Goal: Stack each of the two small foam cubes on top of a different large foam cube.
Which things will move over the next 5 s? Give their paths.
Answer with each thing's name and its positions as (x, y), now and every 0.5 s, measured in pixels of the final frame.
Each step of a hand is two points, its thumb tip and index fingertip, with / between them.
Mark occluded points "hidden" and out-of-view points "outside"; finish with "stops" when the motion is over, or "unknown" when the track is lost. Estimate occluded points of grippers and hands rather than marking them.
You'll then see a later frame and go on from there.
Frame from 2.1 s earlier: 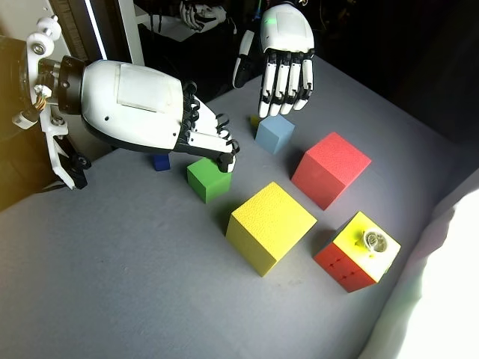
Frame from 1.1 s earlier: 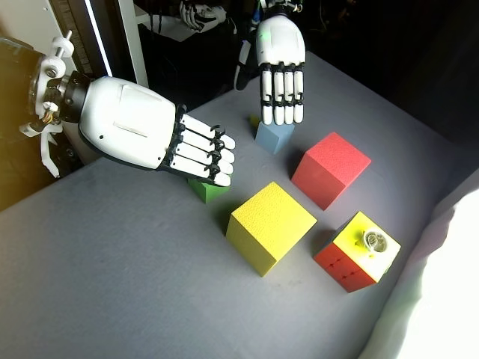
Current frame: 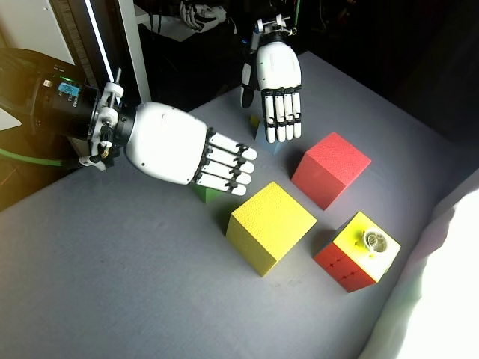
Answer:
small green foam cube: (209, 179) (209, 179) hidden (209, 179) (209, 179) hidden hidden hidden (220, 151) (248, 142) (272, 156)
small light blue foam cube: (275, 134) (275, 134) (275, 134) (275, 134) (275, 134) (275, 134) (271, 129) (273, 127) (289, 120) (298, 111) (313, 113)
left robot hand: (191, 153)/(256, 155) (192, 155)/(254, 154) (193, 165)/(251, 172) (193, 169)/(249, 179) (192, 172)/(248, 178) (191, 174)/(240, 177) (190, 171)/(229, 175) (189, 158)/(228, 161) (203, 141)/(248, 139) (227, 131)/(276, 125) (252, 154)/(305, 148)
right robot hand: (245, 106)/(271, 141) (250, 111)/(281, 145) (252, 113)/(285, 147) (252, 115)/(286, 148) (256, 117)/(287, 150) (260, 117)/(285, 150) (260, 117)/(277, 146) (263, 115)/(278, 143) (278, 107)/(296, 137) (285, 98)/(305, 128) (299, 100)/(320, 131)

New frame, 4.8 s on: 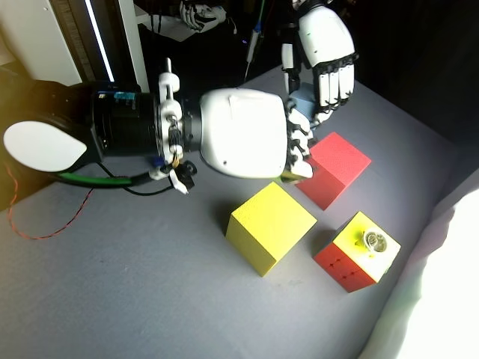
small light blue foam cube: (308, 106) (320, 122) (332, 138) (335, 140) (337, 141) stops
left robot hand: (249, 143)/(302, 135) (258, 171)/(310, 169) (268, 199)/(319, 203) (269, 201)/(322, 206) (271, 201)/(326, 210) (272, 197)/(334, 214) (273, 194)/(341, 218) (284, 178)/(355, 221) (288, 169)/(360, 220) (289, 152)/(379, 204) (225, 174)/(322, 222)
right robot hand: (294, 93)/(314, 124) (306, 109)/(328, 141) (319, 124)/(341, 158) (321, 126)/(345, 159) (321, 129)/(349, 161) (316, 134)/(354, 165) (312, 139)/(360, 169) (304, 139)/(358, 170) (296, 138)/(358, 170) (285, 129)/(368, 163) (290, 115)/(368, 144)

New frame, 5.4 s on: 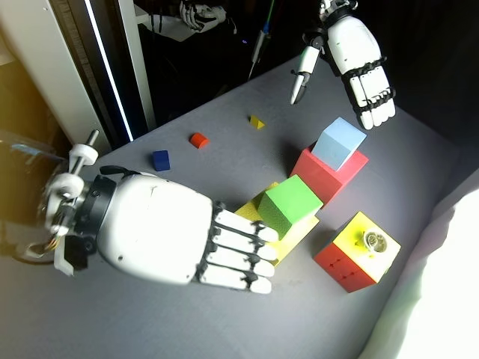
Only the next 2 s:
left robot hand: (174, 192)/(277, 236) (150, 212)/(241, 257) (153, 202)/(228, 219) (161, 191)/(216, 190) (165, 196)/(178, 194)
right robot hand: (293, 103)/(368, 128) (292, 93)/(358, 117) (268, 75)/(323, 107) (231, 63)/(261, 106) (220, 65)/(236, 87)

